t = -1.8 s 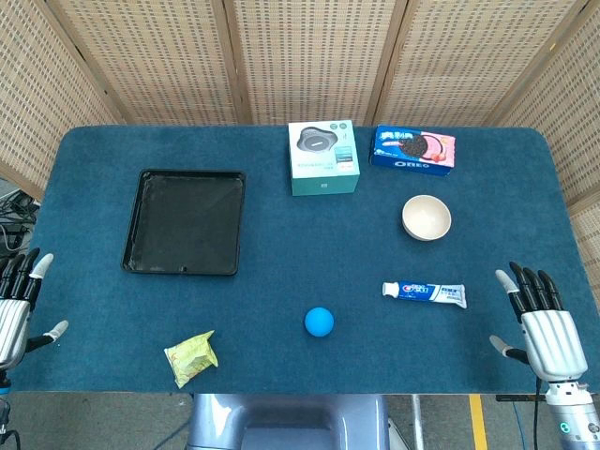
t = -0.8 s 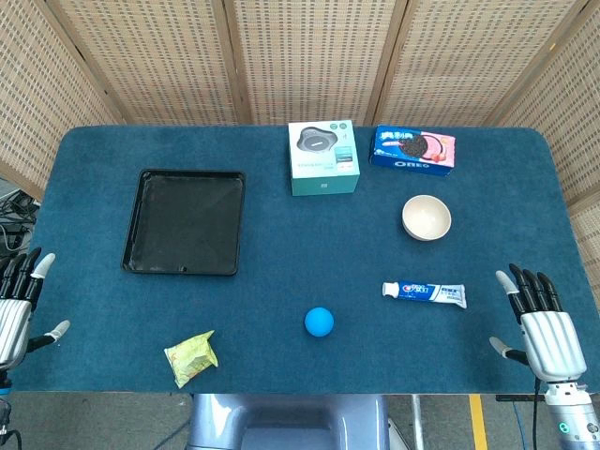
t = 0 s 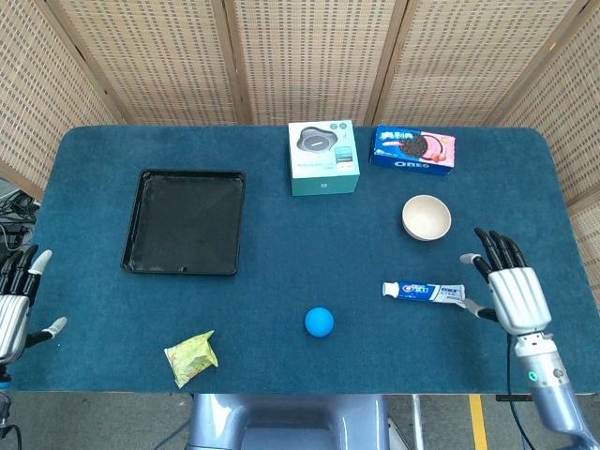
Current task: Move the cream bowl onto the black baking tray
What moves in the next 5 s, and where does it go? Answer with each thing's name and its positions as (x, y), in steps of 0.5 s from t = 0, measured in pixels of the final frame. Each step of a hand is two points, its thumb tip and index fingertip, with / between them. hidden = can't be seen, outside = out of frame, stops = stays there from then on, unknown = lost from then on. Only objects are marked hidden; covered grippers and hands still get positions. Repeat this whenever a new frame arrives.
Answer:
cream bowl: (427, 217) (427, 217) (427, 217) (427, 217) (427, 217) (425, 217) (424, 218) (400, 218) (350, 236) (320, 240) (314, 239)
left robot hand: (65, 320)/(49, 252) (69, 319)/(57, 252) (74, 318)/(65, 252) (76, 318)/(70, 252) (77, 318)/(70, 252) (77, 318)/(69, 252) (78, 319)/(70, 252) stops
right robot hand: (458, 299)/(462, 259) (434, 249)/(432, 220) (431, 244)/(431, 223) (426, 243)/(427, 225) (423, 244)/(424, 223) (418, 243)/(420, 222) (416, 243)/(418, 223) (396, 245)/(396, 225) (352, 263)/(347, 243) (333, 271)/(324, 245) (345, 275)/(330, 237)

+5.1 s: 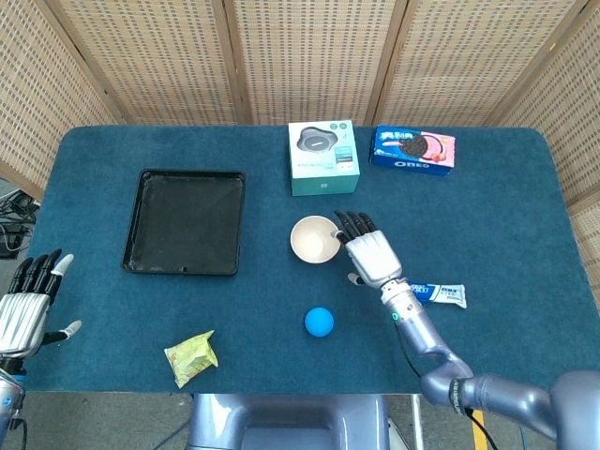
cream bowl: (315, 239) (315, 239) (315, 239) (315, 239) (315, 239) (315, 239) (315, 239) (318, 239) (285, 219) (206, 213) (196, 216)
left robot hand: (80, 323)/(72, 256) (85, 323)/(78, 257) (112, 306)/(111, 241) (190, 273)/(201, 232) (250, 261)/(268, 234) (278, 266)/(298, 240) (291, 262)/(309, 243) (297, 262)/(314, 244) (262, 247)/(278, 225) (191, 240)/(198, 217) (183, 243)/(193, 209)
right robot hand: (350, 276)/(333, 234) (429, 293)/(425, 231) (472, 323)/(479, 260) (482, 318)/(496, 253) (489, 315)/(506, 249) (493, 313)/(512, 247) (494, 311)/(515, 245) (494, 310)/(517, 245) (492, 312)/(514, 246) (483, 317)/(501, 250) (482, 317)/(499, 250)

